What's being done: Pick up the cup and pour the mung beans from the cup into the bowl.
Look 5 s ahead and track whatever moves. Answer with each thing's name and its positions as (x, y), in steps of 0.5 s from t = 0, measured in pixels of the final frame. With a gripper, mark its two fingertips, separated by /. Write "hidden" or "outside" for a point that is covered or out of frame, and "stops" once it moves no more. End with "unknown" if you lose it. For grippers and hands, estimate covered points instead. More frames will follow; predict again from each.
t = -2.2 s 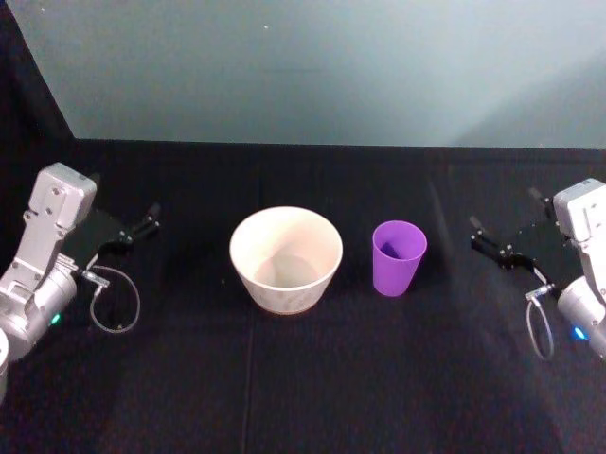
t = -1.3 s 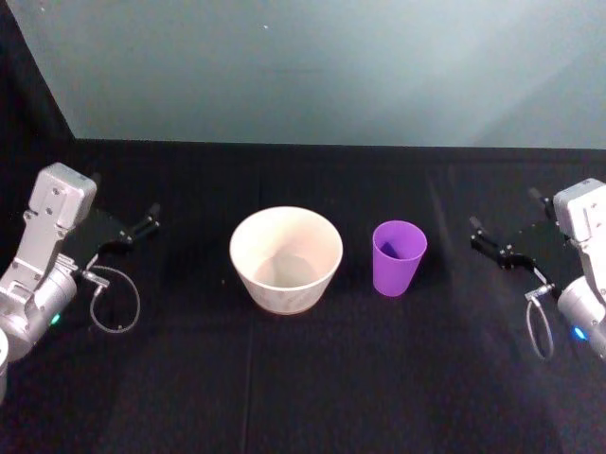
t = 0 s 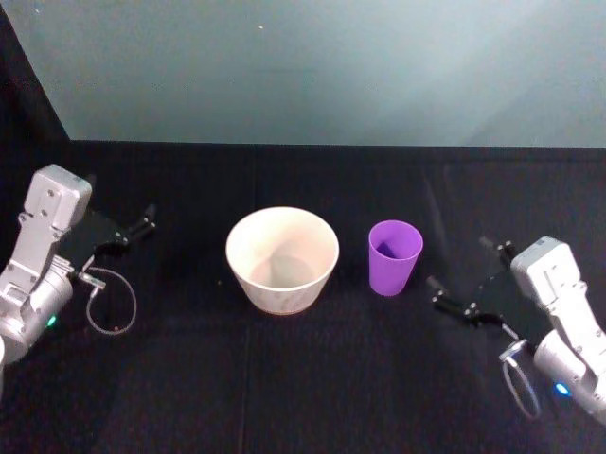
purple plastic cup: (392, 258) (392, 258) (392, 258) (392, 257) (395, 244) (399, 223) (402, 201) stops
robot's right gripper: (433, 280)/(482, 242) (393, 276)/(441, 242) (372, 265)/(419, 237) (361, 259)/(407, 232) (365, 248)/(401, 228) (374, 202)/(411, 181) (374, 194)/(411, 174) stops

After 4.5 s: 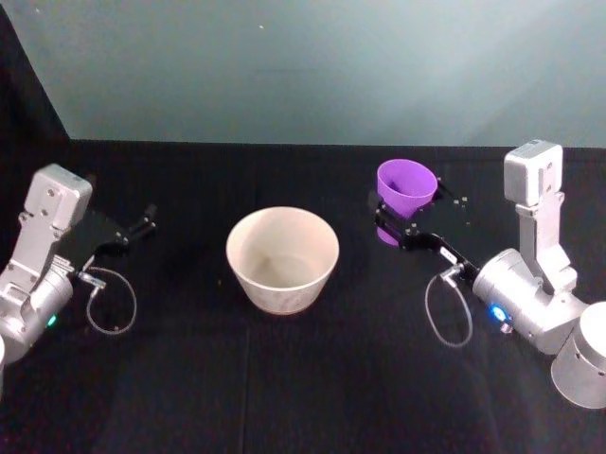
purple plastic cup: (402, 201) (404, 201) (405, 201) (406, 201) (406, 201) (403, 201) (402, 201) (393, 200) (377, 198) (347, 194) (334, 194)
robot's right gripper: (374, 195)/(411, 175) (374, 195)/(411, 175) (374, 195)/(411, 175) (374, 195)/(411, 175) (374, 195)/(411, 175) (374, 195)/(411, 175) (374, 195)/(411, 175) (372, 195)/(410, 173) (350, 204)/(385, 172) (319, 207)/(344, 165) (313, 213)/(325, 168)

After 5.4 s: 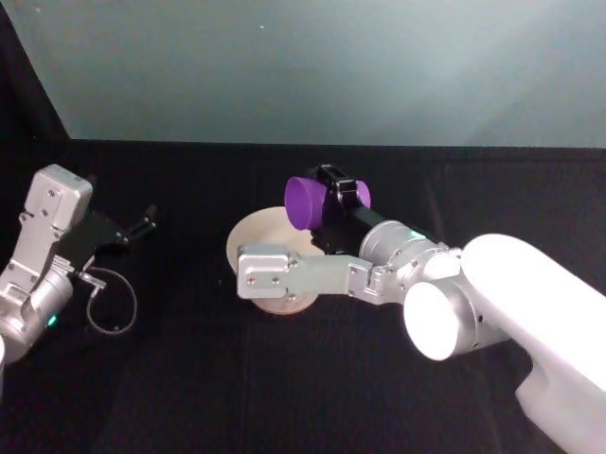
purple plastic cup: (327, 201) (323, 203) (320, 207) (318, 210) (319, 211) (321, 211) (322, 210) (322, 210) (320, 211) stops
green mung beans: hidden hidden hidden (299, 230) (294, 240) (292, 256) (291, 258) (289, 261) (287, 264) (284, 265) (282, 266)
robot's right gripper: (307, 219)/(308, 175) (305, 223)/(301, 180) (303, 226)/(294, 185) (304, 230)/(292, 191) stops

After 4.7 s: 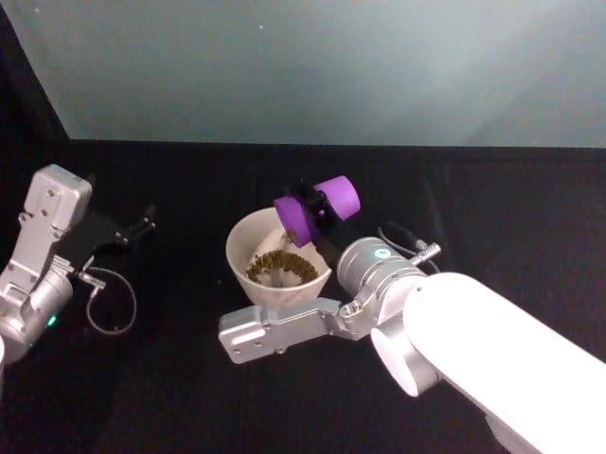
purple plastic cup: (317, 209) (316, 207) (314, 207) (312, 207) (310, 208) (320, 181) (346, 136) (377, 141) (391, 181) (392, 192) (393, 203)
robot's right gripper: (307, 229)/(290, 192) (309, 226)/(288, 192) (310, 226)/(283, 195) (314, 223)/(282, 198) (312, 225)/(280, 199) (309, 196)/(286, 162) (315, 148)/(336, 100) (357, 140)/(399, 112) (364, 184)/(401, 163) (362, 198)/(398, 178) (363, 197)/(399, 177)

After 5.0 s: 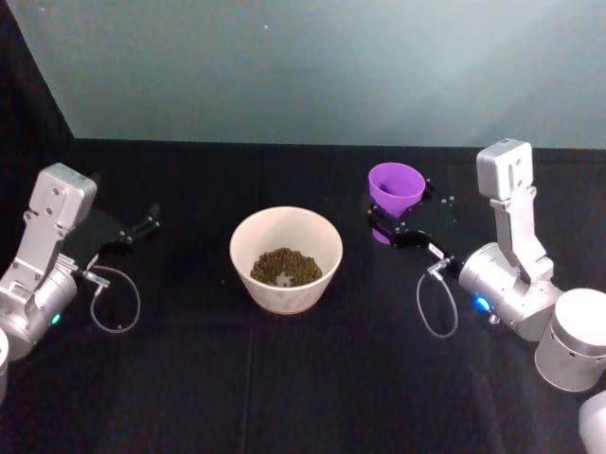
purple plastic cup: (393, 203) (392, 214) (391, 224) (390, 232) (388, 238) stops
robot's right gripper: (363, 197)/(399, 177) (366, 214)/(400, 195) (362, 221)/(395, 201) (361, 226)/(394, 206) (362, 233)/(398, 211) (363, 226)/(410, 199) (384, 195)/(436, 171) (455, 178)/(516, 161) (451, 206)/(507, 185) stops

